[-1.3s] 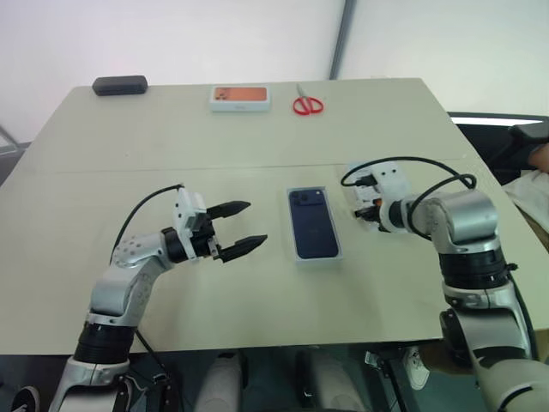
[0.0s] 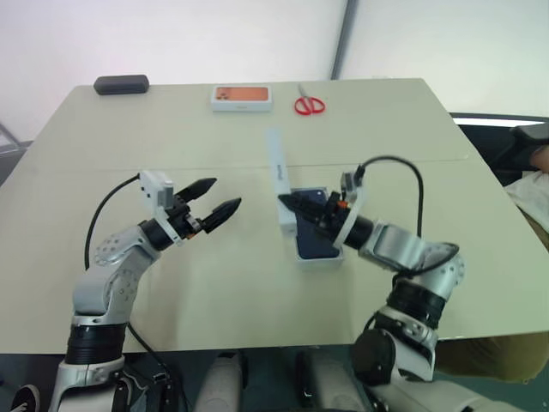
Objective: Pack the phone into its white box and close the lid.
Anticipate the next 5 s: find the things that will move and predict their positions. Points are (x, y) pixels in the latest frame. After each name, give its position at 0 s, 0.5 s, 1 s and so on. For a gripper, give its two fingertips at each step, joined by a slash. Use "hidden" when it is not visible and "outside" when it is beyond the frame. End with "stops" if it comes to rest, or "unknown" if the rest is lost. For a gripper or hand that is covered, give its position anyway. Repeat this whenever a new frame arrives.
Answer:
white box lid with blue phone picture: (281, 183) (279, 202) (282, 215) (296, 222) (298, 229) (298, 230) (305, 226) (313, 220) (317, 220) stops
left gripper: (216, 179)/(241, 198) (239, 193)/(255, 206) (269, 215)/(273, 218) (287, 213)/(289, 215) (267, 222)/(269, 224) (271, 237)/(272, 240) (278, 232)/(280, 234) (285, 221)/(287, 224) (289, 221)/(291, 223) (292, 222)/(293, 225) (287, 218)/(289, 221)
right gripper: (280, 197)/(278, 197) (281, 209)/(278, 211) (288, 209)/(285, 210) (329, 188)/(327, 189) (328, 194)/(326, 196) (324, 204)/(322, 207) (329, 207)/(327, 209) (336, 208)/(334, 210) (340, 209)/(338, 212) (343, 214)/(341, 217) (344, 214)/(343, 216)

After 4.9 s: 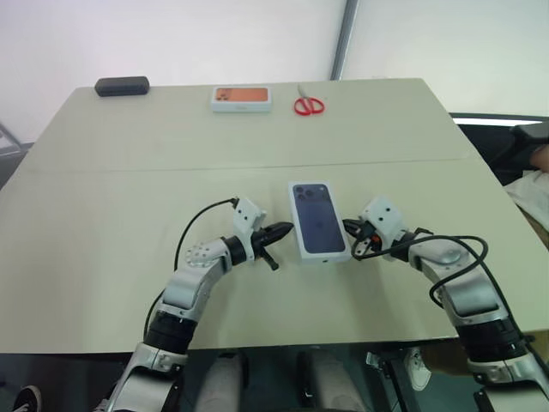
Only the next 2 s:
left gripper: (292, 223)/(293, 226) (269, 199)/(270, 201) (305, 199)/(307, 203) (299, 220)/(302, 224) (255, 194)/(278, 212)
right gripper: (343, 220)/(341, 222) (350, 190)/(348, 192) (328, 207)/(325, 209) (325, 228)/(323, 234) (343, 183)/(322, 210)

